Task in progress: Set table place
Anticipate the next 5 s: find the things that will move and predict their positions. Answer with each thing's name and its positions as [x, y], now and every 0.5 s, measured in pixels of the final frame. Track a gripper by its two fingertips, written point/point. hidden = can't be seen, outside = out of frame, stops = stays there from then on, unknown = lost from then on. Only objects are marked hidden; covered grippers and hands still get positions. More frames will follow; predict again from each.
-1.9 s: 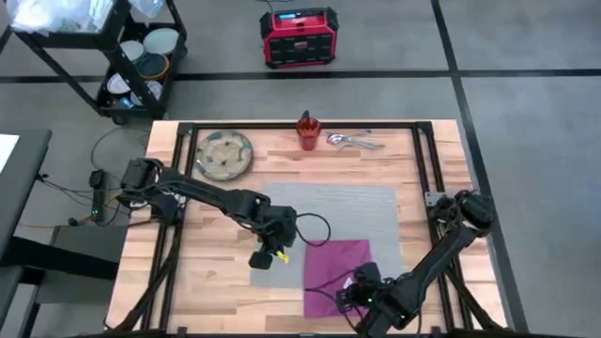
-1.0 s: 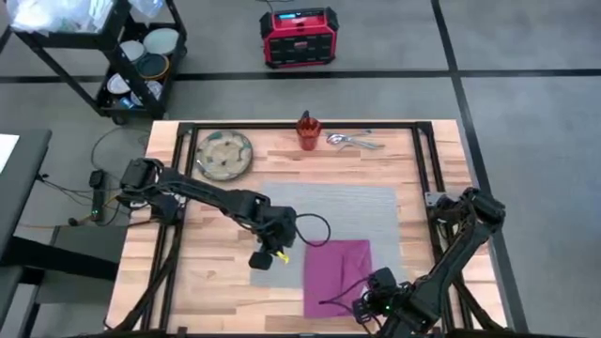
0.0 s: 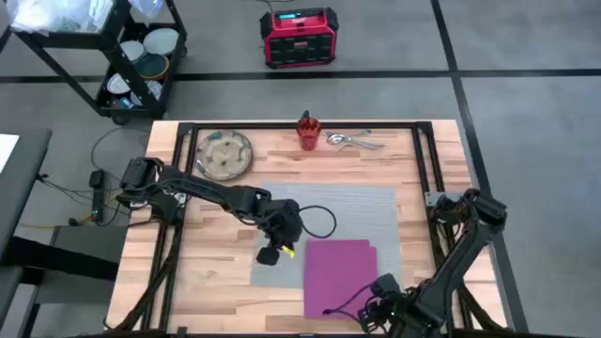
purple cloth napkin: [340, 280] [340, 280] [340, 280] [340, 280] [340, 280] [340, 281] [328, 264] [323, 252] [318, 238] [312, 229] [310, 225]
left gripper: [271, 261]/[291, 256] [282, 255]/[299, 248] [294, 248]/[307, 240] [303, 244]/[313, 235] [305, 245]/[312, 239] [307, 247]/[311, 244] [304, 229]/[308, 226] [302, 217]/[306, 215] [298, 209]/[301, 206] [294, 202]/[298, 199] [291, 199]/[295, 197]
right gripper: [371, 302]/[380, 291] [376, 286]/[385, 273] [382, 270]/[390, 256] [386, 257]/[394, 241] [386, 258]/[394, 242] [386, 258]/[394, 242] [387, 254]/[395, 238] [386, 248]/[393, 232] [383, 244]/[387, 226] [380, 242]/[383, 224] [379, 242]/[381, 223]

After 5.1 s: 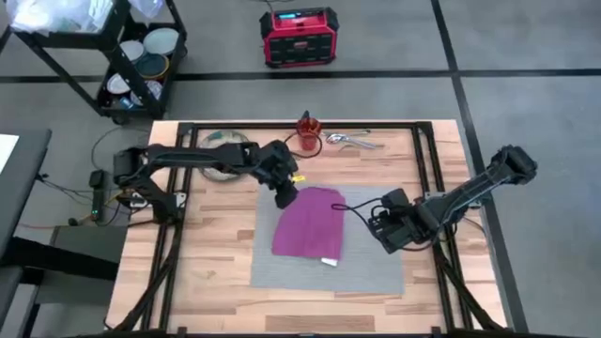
purple cloth napkin: [310, 224] [303, 210] [298, 178] [293, 207] [289, 235] [284, 255] [277, 262] [272, 261] stops
left gripper: [291, 199]/[295, 196] [284, 183]/[287, 180] [282, 163]/[285, 161] [272, 207]/[275, 205] [262, 251]/[265, 250] [252, 279]/[256, 278] [245, 281]/[248, 280] [242, 278]/[254, 269] [255, 250]/[268, 241] [248, 230]/[257, 216] [243, 246]/[251, 232]
right gripper: [378, 242]/[381, 223] [378, 242]/[381, 223] [378, 242]/[381, 223] [375, 247]/[375, 228] [371, 251]/[369, 233] [369, 253]/[366, 235] [369, 253]/[366, 235] [369, 253]/[366, 235] [375, 250]/[372, 233] [379, 252]/[377, 234] [380, 252]/[377, 234]

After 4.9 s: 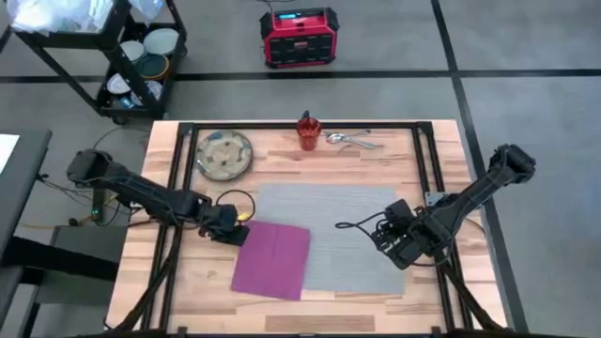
purple cloth napkin: [271, 261] [272, 261] [274, 261] [280, 259] [287, 258] [292, 263] [294, 263] stops
left gripper: [241, 245]/[250, 230] [249, 248]/[254, 238] [255, 246]/[257, 243] [265, 243]/[267, 239] [279, 241]/[281, 237] [302, 257]/[306, 252] [303, 261]/[312, 251] [290, 262]/[302, 250] [281, 272]/[294, 261] [287, 270]/[300, 258] [283, 277]/[295, 265]
right gripper: [379, 252]/[377, 234] [381, 254]/[377, 236] [384, 257]/[380, 240] [390, 261]/[385, 244] stops

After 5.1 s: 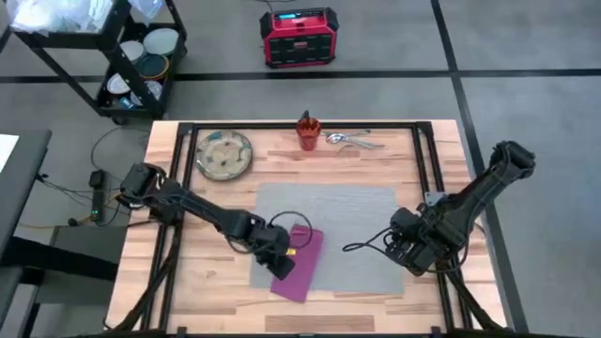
purple cloth napkin: [297, 263] [298, 263] [304, 269] [301, 270] [298, 272] [296, 271] [295, 264] [298, 263] [309, 259] [313, 256] [313, 251]
left gripper: [283, 279]/[294, 267] [283, 296]/[290, 284] [288, 300]/[294, 292] [287, 302]/[292, 295] [286, 304]/[290, 297] [283, 304]/[287, 298] [279, 299]/[283, 293] [282, 298]/[286, 292] [288, 298]/[293, 290] [294, 291]/[298, 282] [297, 271]/[300, 266]

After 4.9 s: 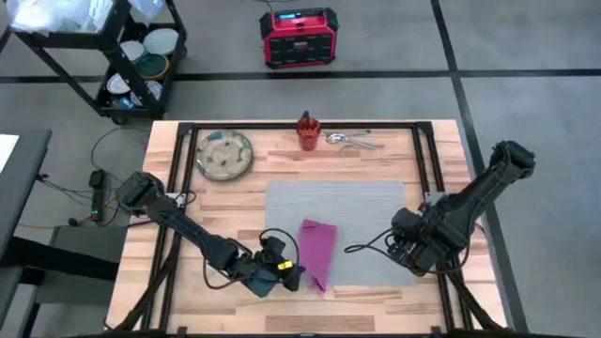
purple cloth napkin: [316, 253] [305, 244] [302, 237] [313, 215] [311, 236] [306, 256] [307, 256] [307, 256] [309, 250] stops
left gripper: [300, 281]/[303, 275] [291, 244]/[294, 239] [292, 232]/[295, 227] [300, 225]/[304, 220] [301, 265]/[304, 260] [299, 290]/[303, 284] [301, 287]/[305, 283] [302, 287]/[305, 283] [303, 287]/[307, 282] [301, 294]/[308, 281] [306, 287]/[313, 276]
right gripper: [394, 261]/[390, 244] [394, 261]/[390, 244] [394, 261]/[390, 244] [400, 255]/[394, 239] [387, 255]/[377, 242] [362, 252]/[349, 241] [338, 244]/[324, 232] [322, 237]/[315, 231] [317, 224]/[312, 220] [322, 216]/[308, 205] [335, 225]/[319, 214]

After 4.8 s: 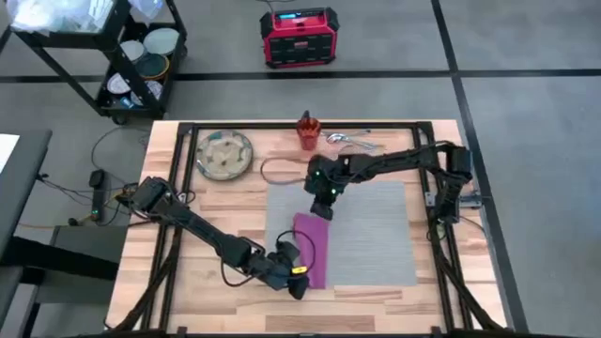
purple cloth napkin: [310, 251] [313, 248] [319, 245] [323, 239] [323, 233] [325, 232] [334, 233] [354, 239] [356, 248] [347, 249] [342, 240]
left gripper: [301, 294]/[309, 281] [313, 278]/[319, 270] [323, 260]/[328, 256] [329, 241]/[333, 237] [332, 232]/[337, 226] [333, 231]/[340, 223] [331, 226]/[340, 217] [325, 217]/[334, 204] [315, 217]/[326, 205] [301, 230]/[317, 219] [302, 243]/[319, 232]
right gripper: [328, 220]/[313, 210] [345, 231]/[327, 218] [356, 243]/[336, 229] [356, 249]/[337, 238] [353, 245]/[341, 236] [354, 239]/[346, 232] [358, 235]/[353, 231] [368, 237]/[363, 233] [370, 241]/[365, 237] [363, 238]/[358, 234] [357, 227]/[352, 223]

